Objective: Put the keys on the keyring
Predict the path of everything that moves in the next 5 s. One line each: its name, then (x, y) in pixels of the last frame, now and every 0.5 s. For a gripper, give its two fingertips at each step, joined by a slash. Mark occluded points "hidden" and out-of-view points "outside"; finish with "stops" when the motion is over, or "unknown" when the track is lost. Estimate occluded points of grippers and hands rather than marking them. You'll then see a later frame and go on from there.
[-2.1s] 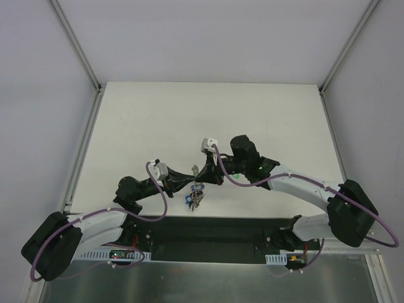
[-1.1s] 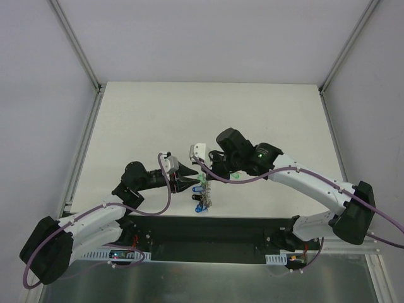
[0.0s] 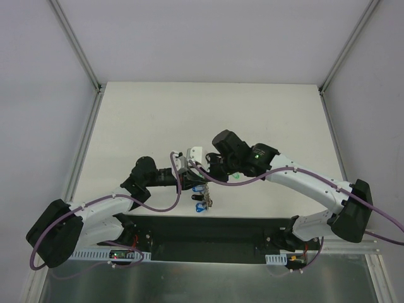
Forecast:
large metal keyring with tagged keys: (204, 190) (198, 186) (189, 181) (191, 182) (191, 182) (191, 182) (191, 183) (197, 179) (199, 180) (201, 181) (203, 183)
key with green tag: (235, 174) (235, 174) (235, 174) (235, 173) (235, 173) (235, 174) (227, 167) (220, 157) (218, 165) (216, 173) (214, 180)
robot's left gripper: (206, 181)/(206, 181) (195, 176)/(196, 177) (187, 171)/(188, 171) (187, 172)/(188, 172) (187, 172)/(188, 173) (187, 171)/(187, 172) (189, 174)/(190, 175) (197, 169)/(197, 170) (202, 164)/(202, 164) (203, 169)/(203, 170) (203, 175)/(203, 176)
robot's right gripper: (206, 180)/(206, 179) (219, 165)/(223, 158) (224, 166)/(229, 161) (225, 169)/(229, 166) (228, 168)/(230, 166) (231, 167)/(231, 167) (225, 161)/(225, 161) (220, 150)/(220, 149) (218, 157)/(218, 157) (217, 166)/(217, 166) (213, 174)/(213, 173)

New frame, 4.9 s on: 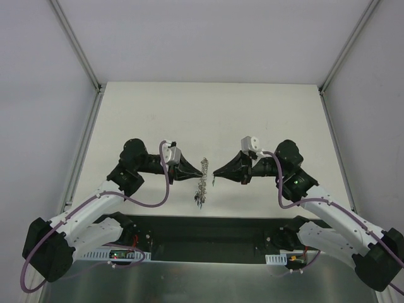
key with green tag: (214, 179) (213, 182) (209, 187) (209, 186) (210, 182) (212, 179) (212, 181) stops
robot's right gripper: (214, 173)/(214, 173) (211, 179)/(211, 179) (209, 181)/(209, 181) (208, 178)/(208, 178) (208, 177)/(208, 176) (212, 173)/(212, 173) (211, 176)/(211, 176) stops

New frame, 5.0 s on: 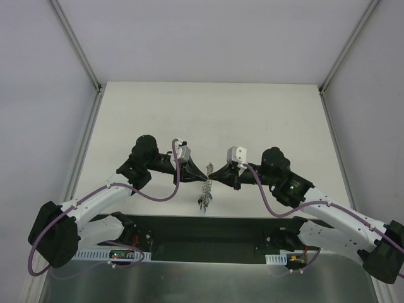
robot's right gripper: (209, 176)/(209, 176) (209, 176)/(209, 176) (211, 177)/(213, 169) (213, 178)/(214, 172) (212, 179)/(213, 174) (211, 178)/(212, 175) (211, 177)/(211, 177) stops

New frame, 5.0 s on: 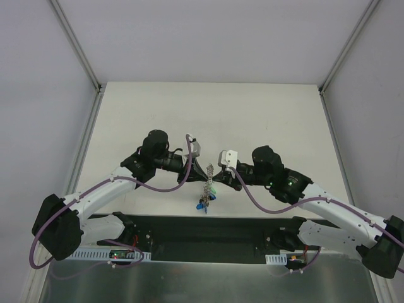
large metal keyring with tagged keys: (208, 187) (208, 185) (208, 181) (204, 178) (193, 176) (177, 178) (168, 173) (169, 174) (170, 176) stops
key with green tag: (213, 188) (213, 187) (214, 188) (218, 187) (219, 179) (222, 179) (222, 180) (222, 180) (222, 180) (222, 180) hidden
robot's left gripper: (209, 177)/(209, 178) (209, 174)/(209, 175) (209, 170)/(209, 170) (208, 170)/(208, 171) (190, 167)/(191, 168) (174, 165)/(175, 166) (166, 161)/(167, 162) (167, 163)/(168, 164) (168, 164)/(169, 165) stops
robot's right gripper: (213, 179)/(213, 179) (212, 178)/(212, 178) (212, 184)/(212, 184) (215, 179)/(215, 179) (222, 179)/(225, 175) (214, 168)/(220, 165) (213, 170)/(217, 171) (215, 172)/(219, 173) (216, 173)/(218, 173) (215, 173)/(215, 173) (205, 181)/(205, 180)

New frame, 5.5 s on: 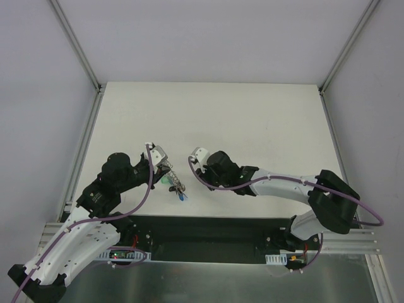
large metal keyring with tagged keys: (172, 177) (172, 177) (172, 177) (172, 177) (172, 177) (172, 177) (175, 177) (180, 175) (181, 173) (179, 173) (178, 174)
robot's left gripper: (170, 167)/(171, 167) (170, 167)/(171, 167) (170, 167)/(171, 167) (171, 167)/(171, 167) (171, 167)/(171, 167) (171, 167)/(171, 167) (173, 168)/(173, 169) (179, 159)/(180, 160) (178, 163)/(179, 164) (174, 162)/(174, 163) (174, 162)/(174, 163)
robot's right gripper: (202, 181)/(205, 177) (205, 186)/(208, 183) (206, 184)/(208, 182) (203, 184)/(205, 182) (204, 183)/(205, 182) (205, 183)/(205, 183) (209, 173)/(209, 173) (218, 164)/(218, 164) (224, 174)/(224, 174) (206, 183)/(206, 183) (208, 184)/(210, 180)

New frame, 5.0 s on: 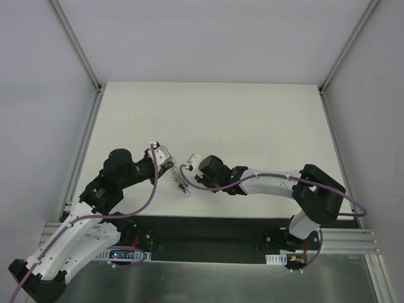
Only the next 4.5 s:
large metal keyring with tagged keys: (177, 174) (177, 174) (177, 174) (177, 173) (177, 173) (176, 172) (176, 173) (177, 174) (187, 181) (192, 184)
key with green tag: hidden (201, 181) (201, 181) (201, 180) hidden hidden hidden (222, 166) (217, 174) (213, 181)
robot's left gripper: (174, 162)/(174, 163) (174, 162)/(175, 162) (174, 161)/(174, 162) (174, 161)/(174, 162) (173, 161)/(174, 162) (173, 161)/(173, 161) (172, 161)/(173, 162) (173, 162)/(174, 163) (185, 172)/(185, 173) (192, 174)/(192, 175)
robot's right gripper: (208, 184)/(210, 180) (209, 183)/(212, 178) (207, 182)/(211, 179) (204, 183)/(208, 180) (200, 181)/(204, 178) (203, 182)/(205, 180) (206, 181)/(206, 181) (216, 160)/(217, 160) (219, 168)/(219, 168) (214, 178)/(214, 178)

